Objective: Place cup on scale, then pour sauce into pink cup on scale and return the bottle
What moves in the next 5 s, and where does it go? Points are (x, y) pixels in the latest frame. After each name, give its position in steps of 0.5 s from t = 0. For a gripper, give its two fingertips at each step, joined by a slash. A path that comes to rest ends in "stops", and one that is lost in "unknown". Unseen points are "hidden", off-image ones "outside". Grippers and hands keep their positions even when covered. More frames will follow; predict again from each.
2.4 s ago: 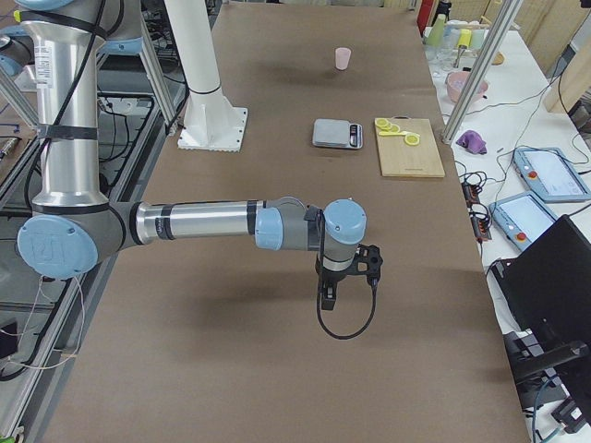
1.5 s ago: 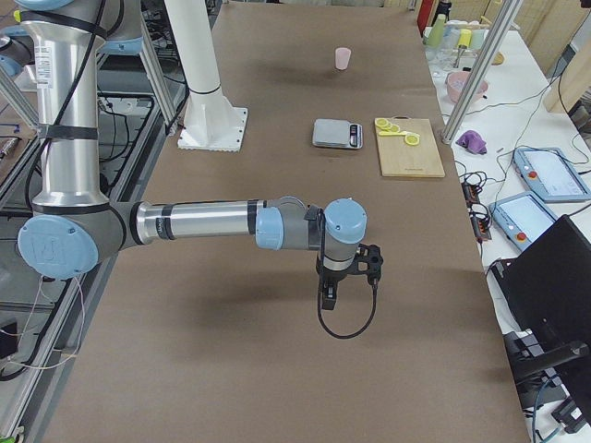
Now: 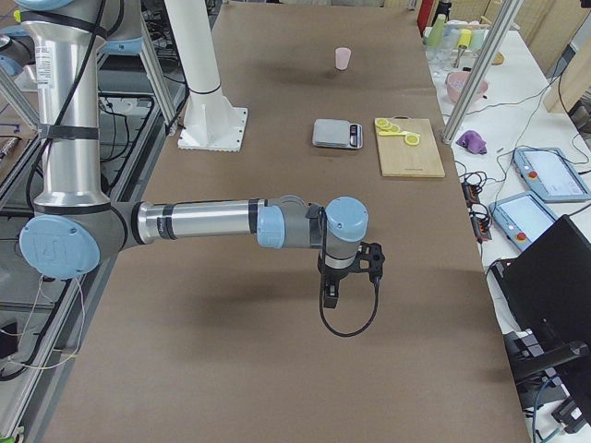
robot's right gripper: (329, 270)/(328, 302) (329, 269)/(328, 301) (330, 268)/(329, 300) (330, 263)/(329, 294) (339, 244)/(341, 275) (337, 194)/(340, 223) (322, 169)/(322, 195) (314, 182)/(314, 207) (316, 184)/(318, 207) (319, 191)/(322, 214) (324, 204)/(329, 228)

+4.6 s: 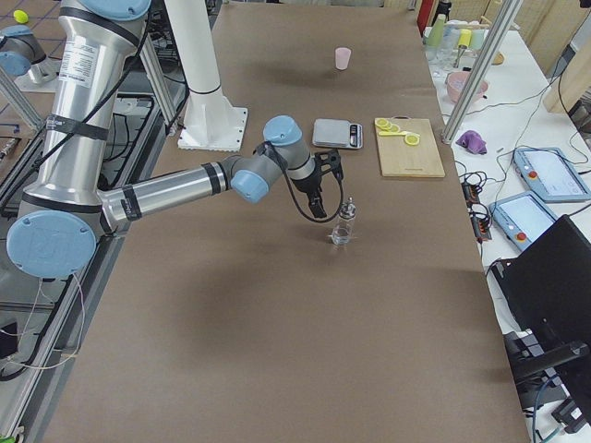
robot's right gripper: (320, 195)/(324, 218) (324, 204)/(329, 228) (325, 205)/(331, 227) (323, 216)/(329, 238) (325, 219)/(333, 241) (328, 217)/(337, 237) (333, 214)/(342, 235) (336, 212)/(345, 232) (341, 214)/(350, 234) (344, 213)/(354, 233) (345, 213)/(354, 233)

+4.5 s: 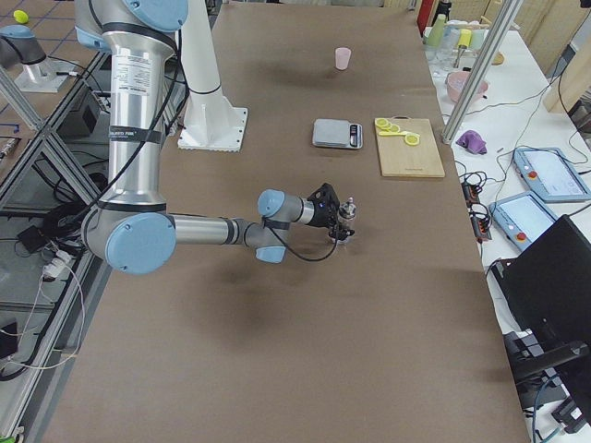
clear glass sauce bottle: (344, 224) (345, 224) (345, 224) (347, 223) (351, 219) (357, 214) (364, 200) (369, 192) (371, 190) (373, 187) (374, 186)
robot's left gripper: outside outside outside outside outside outside/(337, 3) (340, 14)/(342, 21) (344, 31)/(347, 38) (344, 42)/(346, 50) (341, 49)/(343, 57) (339, 55)/(340, 58)
robot's right gripper: (344, 213)/(353, 233) (345, 213)/(354, 233) (346, 216)/(354, 234) (348, 217)/(354, 231) (352, 211)/(359, 226) (359, 209)/(365, 224) (365, 193)/(372, 208) (374, 183)/(381, 198) stops

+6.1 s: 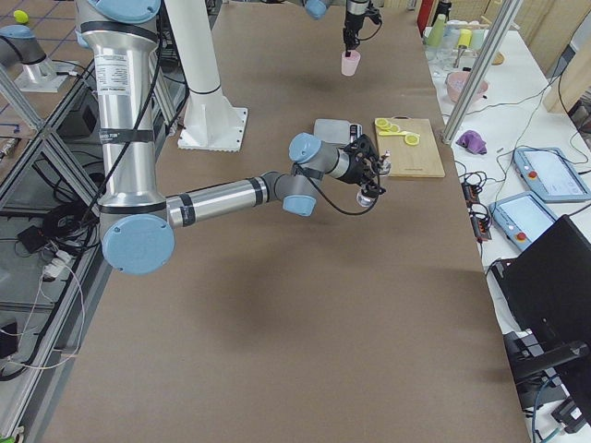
clear glass sauce bottle: (373, 183) (373, 182) (373, 181) (374, 181) (374, 180) (374, 180) (374, 180) (374, 180) (379, 170) (371, 160) (361, 150)
pink cup: (350, 63) (347, 89) (343, 104) (339, 111) (335, 119) stops
robot's left gripper: (347, 58)/(348, 59) (340, 84)/(340, 85) (338, 105)/(338, 106) (332, 114)/(332, 114) (331, 115)/(331, 116) (334, 115)/(335, 115) (334, 114)/(335, 116) (331, 107)/(338, 116) (334, 91)/(344, 100) (342, 69)/(350, 76) (348, 55)/(355, 62)
robot's right gripper: (376, 177)/(383, 192) (376, 176)/(384, 191) (377, 175)/(384, 190) (377, 175)/(384, 190) (377, 174)/(384, 189) (377, 174)/(384, 189) (377, 174)/(384, 189) (377, 175)/(384, 189) (380, 166)/(387, 181) (380, 151)/(387, 163) (364, 148)/(371, 155)

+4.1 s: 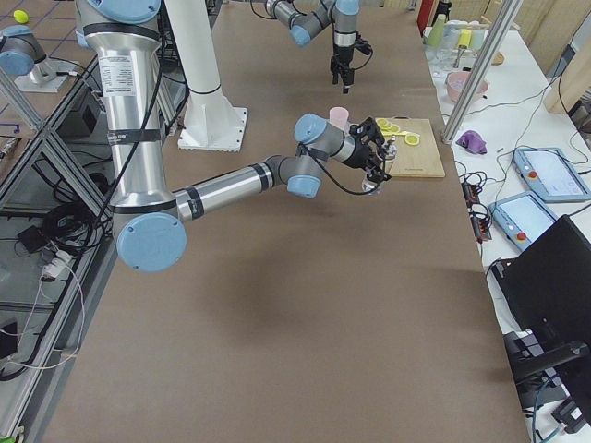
clear glass sauce bottle: (380, 169) (370, 159) (360, 149) (352, 144) (344, 135) (343, 132) (344, 133) (346, 133) (349, 133) stops
robot's left gripper: (335, 89)/(345, 98) (343, 66)/(350, 74) (348, 54)/(355, 61) (351, 46)/(358, 53) (355, 34)/(360, 42) stops
robot's right gripper: (381, 164)/(388, 179) (379, 150)/(386, 162) (363, 148)/(369, 154) (354, 147)/(360, 148) (347, 141)/(353, 137) (344, 132)/(348, 124) (346, 133)/(350, 123) (350, 137)/(354, 126) (354, 136)/(357, 125) (357, 136)/(360, 124) (360, 135)/(361, 122)

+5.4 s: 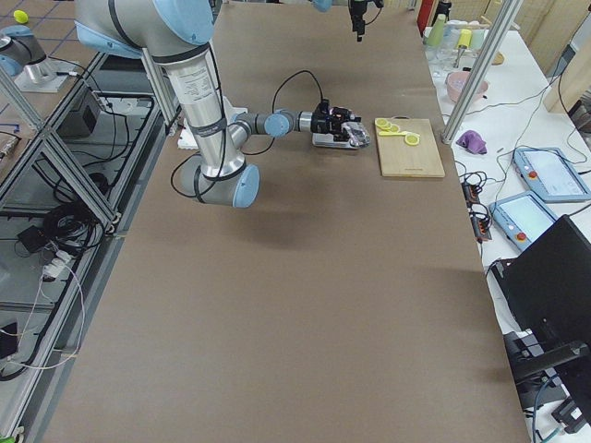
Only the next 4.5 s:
clear glass sauce bottle: (355, 132) (355, 131) (355, 130) (355, 129) (354, 129) (353, 129) (353, 136) (354, 145) (363, 156) (372, 168)
robot's right gripper: (361, 135)/(362, 122) (361, 134)/(362, 121) (362, 133)/(362, 119) (362, 131)/(362, 118) (360, 130)/(360, 118) (358, 130)/(358, 120) (356, 135)/(358, 129) (358, 145)/(360, 148) (364, 148)/(367, 155) (377, 162)/(379, 172)

